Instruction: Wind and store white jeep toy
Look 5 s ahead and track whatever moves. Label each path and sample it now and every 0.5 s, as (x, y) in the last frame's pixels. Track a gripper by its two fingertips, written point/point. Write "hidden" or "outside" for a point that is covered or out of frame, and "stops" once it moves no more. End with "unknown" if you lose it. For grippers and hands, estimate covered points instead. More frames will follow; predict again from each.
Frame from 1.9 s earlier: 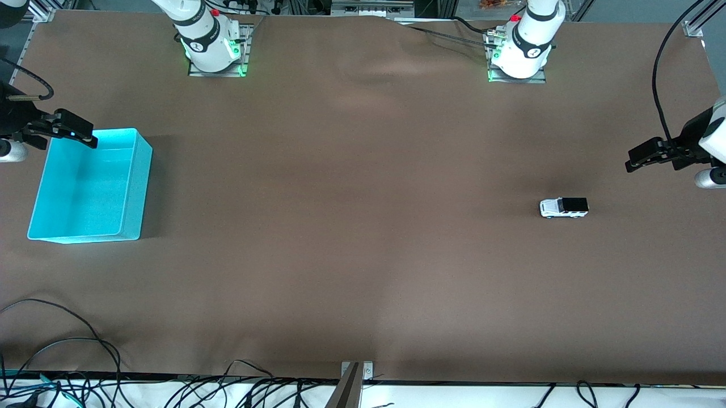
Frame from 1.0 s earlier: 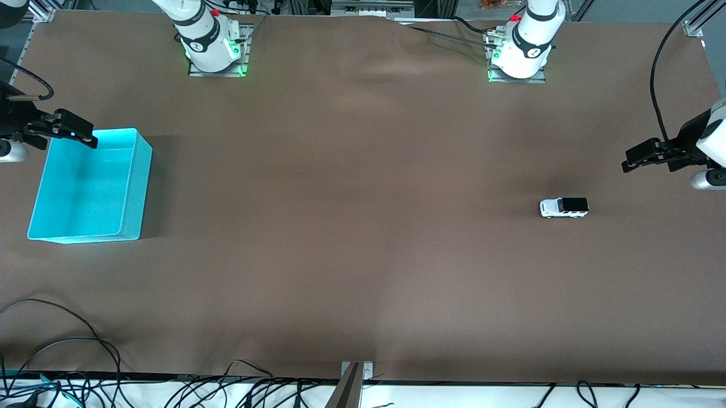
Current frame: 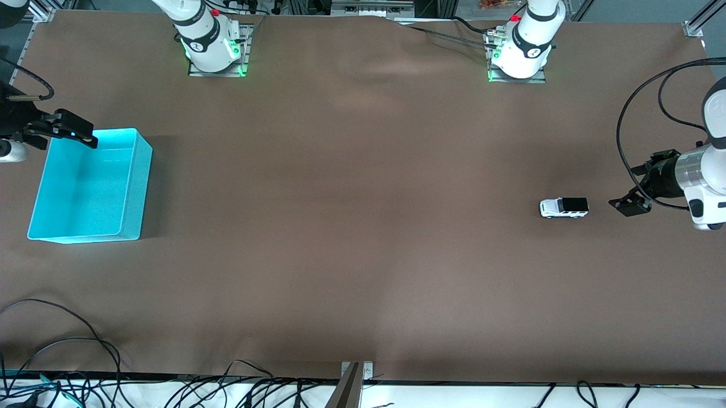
white toy jeep with black roof: (564, 207) (564, 207) (564, 207) (564, 207) (564, 207) (561, 209) (538, 208) (517, 206) (520, 205) (544, 207) (566, 208)
robot's left gripper: (612, 203)/(632, 173) (601, 221)/(604, 187) (585, 222)/(580, 191) (575, 218)/(569, 189) (569, 216)/(565, 195) (568, 216)/(565, 201) (541, 216)/(540, 201) (518, 212)/(517, 197) (521, 213)/(520, 198) (550, 215)/(548, 200) (571, 216)/(569, 201)

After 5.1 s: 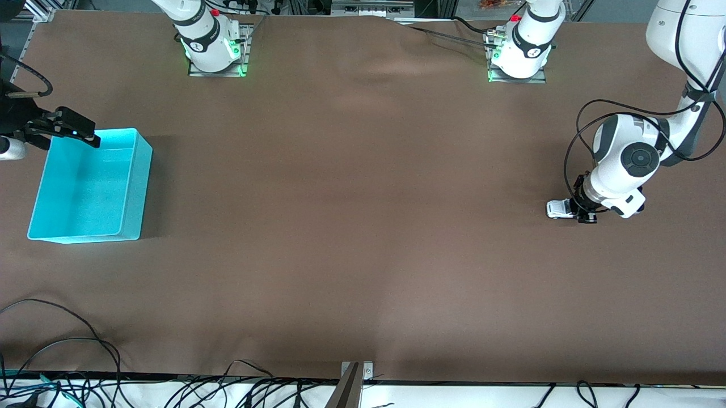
white toy jeep with black roof: (571, 209) (572, 209) (557, 209) (526, 206) (490, 204) (445, 201) (392, 198) (340, 194) (298, 192) (276, 191) (270, 190)
robot's left gripper: (576, 217)/(574, 202) (579, 225)/(576, 200) (605, 237)/(600, 208) (626, 230)/(631, 199) (654, 220)/(674, 190) (672, 208)/(706, 188) (672, 193)/(714, 186) (676, 184)/(723, 183) (661, 177)/(707, 178) (662, 176)/(709, 177) (666, 172)/(715, 171)

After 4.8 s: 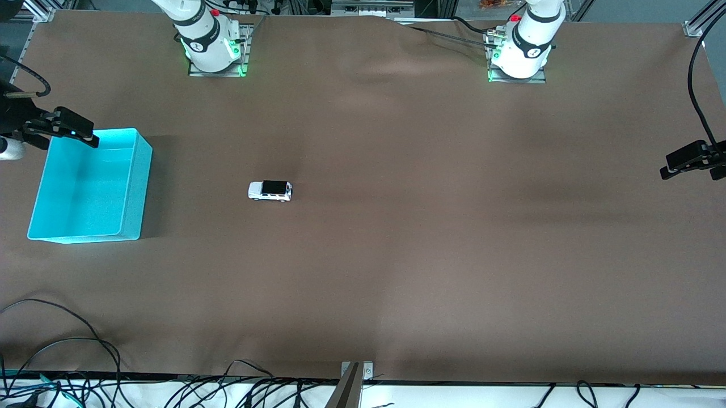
robot's left gripper: (664, 174)/(711, 175) (660, 168)/(710, 169) (654, 168)/(701, 169) (638, 166)/(684, 168) (632, 167)/(677, 170) stops
robot's right gripper: (49, 145)/(95, 143) (49, 145)/(95, 143) (50, 145)/(96, 143) (76, 155)/(118, 152) (127, 174)/(164, 172) (157, 181)/(190, 186) (186, 174)/(210, 191) (214, 170)/(230, 194) (243, 168)/(252, 195) (262, 168)/(265, 195) (270, 168)/(272, 195)

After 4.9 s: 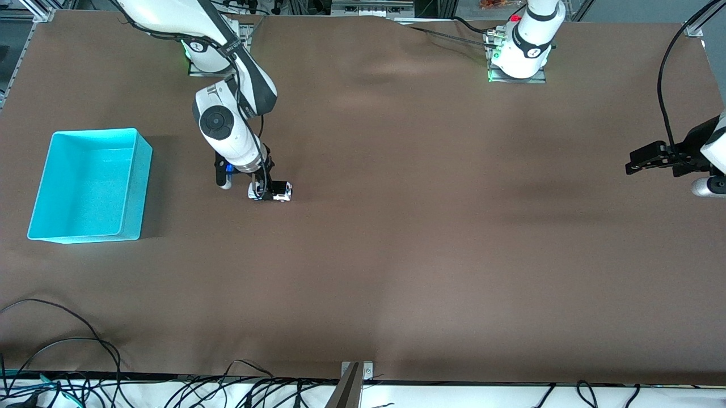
white toy jeep with black roof: (270, 190) (269, 189) (267, 188) (255, 184) (236, 178) (202, 173) (162, 168) (122, 160) (97, 156) (93, 159) (94, 163)
robot's right gripper: (270, 167)/(272, 195) (271, 170)/(272, 197) (270, 177)/(271, 196) (268, 180)/(269, 195) (240, 169)/(245, 184) (197, 162)/(208, 174) (159, 160)/(173, 170) (116, 154)/(131, 161) (85, 146)/(101, 150) (82, 153)/(98, 158) (86, 157)/(102, 162)

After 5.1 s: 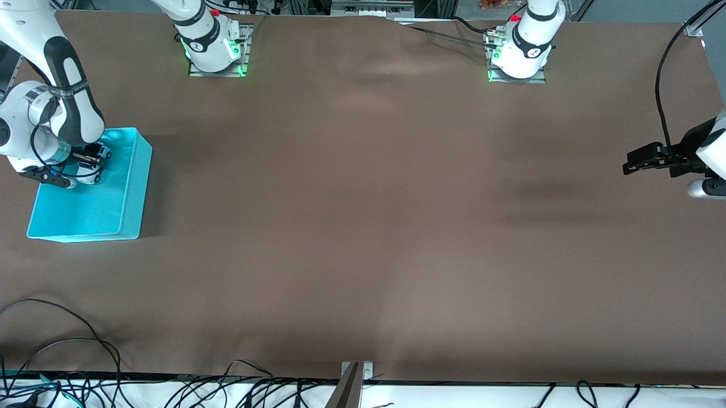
robot's right gripper: (86, 157)/(102, 162) (83, 155)/(108, 163) (70, 145)/(100, 154) (65, 138)/(97, 145) (35, 122)/(70, 130) (41, 117)/(79, 128) (70, 116)/(110, 123) (70, 121)/(109, 127) (62, 131)/(103, 133) stops

